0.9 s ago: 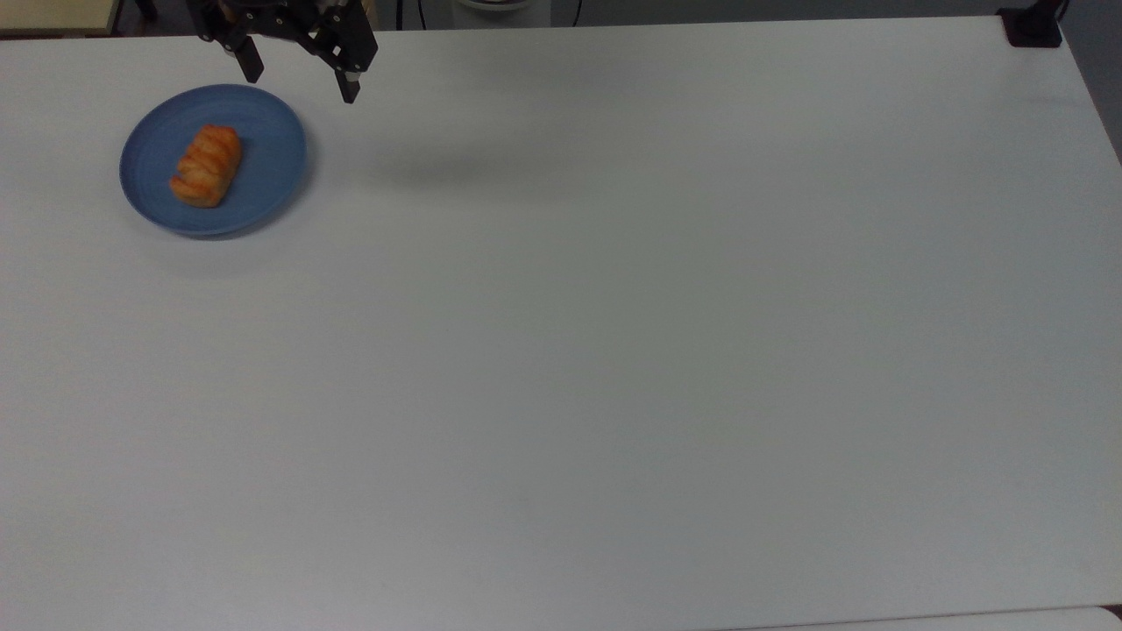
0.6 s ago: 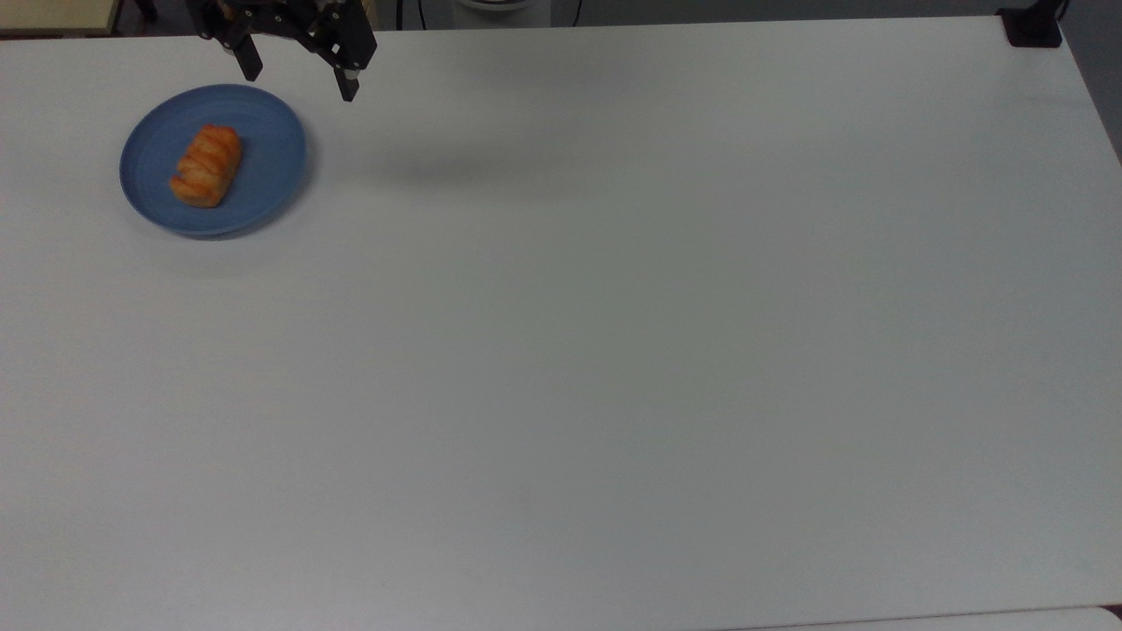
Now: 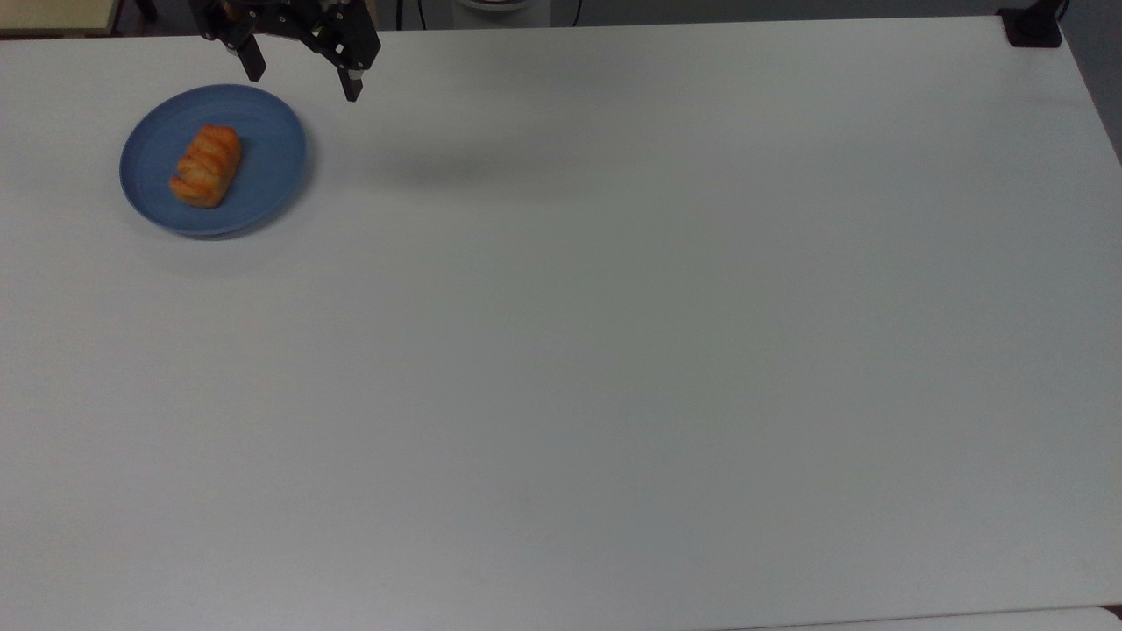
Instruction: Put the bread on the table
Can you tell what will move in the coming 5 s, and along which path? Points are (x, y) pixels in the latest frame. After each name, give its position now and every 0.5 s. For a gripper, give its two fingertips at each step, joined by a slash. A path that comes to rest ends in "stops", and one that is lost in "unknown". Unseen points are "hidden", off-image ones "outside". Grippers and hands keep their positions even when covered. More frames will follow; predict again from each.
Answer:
golden bread roll: (207, 167) (207, 167) (207, 167) (207, 167) (207, 167) (207, 167) (207, 167) (207, 167) (206, 166) (207, 158) (222, 131)
gripper: (263, 75)/(351, 94) (263, 74)/(351, 92) (243, 66)/(331, 80) (184, 90)/(263, 104) (180, 121)/(253, 132) (172, 130)/(243, 142) (170, 145)/(236, 158) (186, 159)/(230, 168) (199, 164)/(219, 168) (198, 153)/(217, 156) (213, 125)/(233, 128)

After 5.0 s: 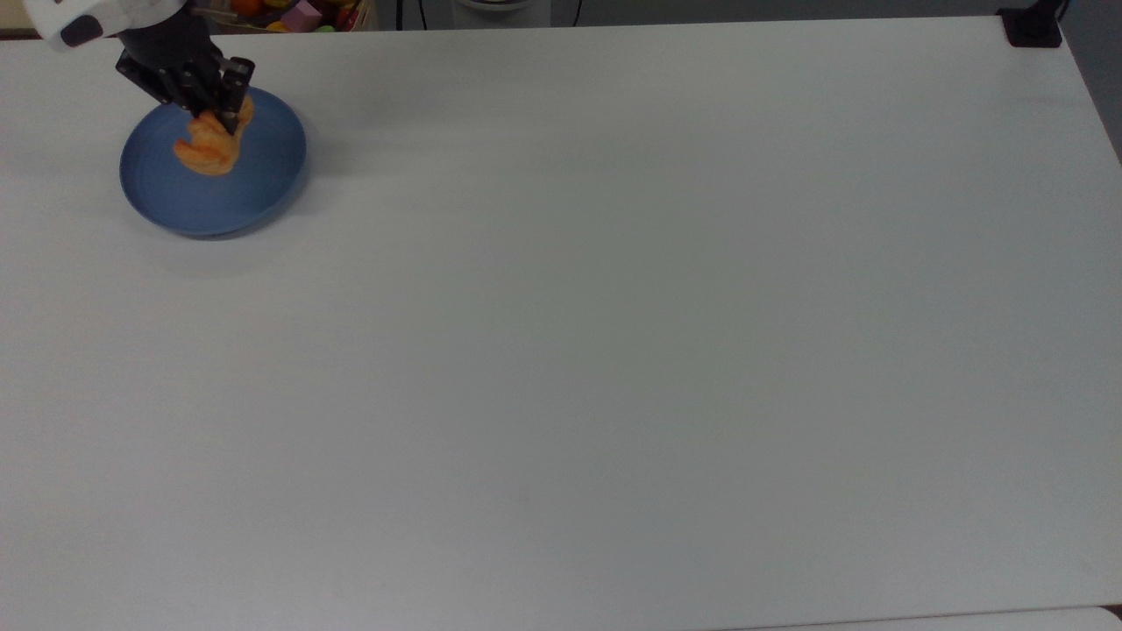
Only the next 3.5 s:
golden bread roll: (216, 131) (308, 119) (447, 131) (524, 159) (531, 173) stops
gripper: (209, 126)/(229, 129) (299, 112)/(322, 113) (453, 120)/(476, 120) (510, 159)/(533, 158) (515, 180)/(556, 179) (499, 179)/(568, 179) (450, 142)/(533, 152) (325, 102)/(412, 118)

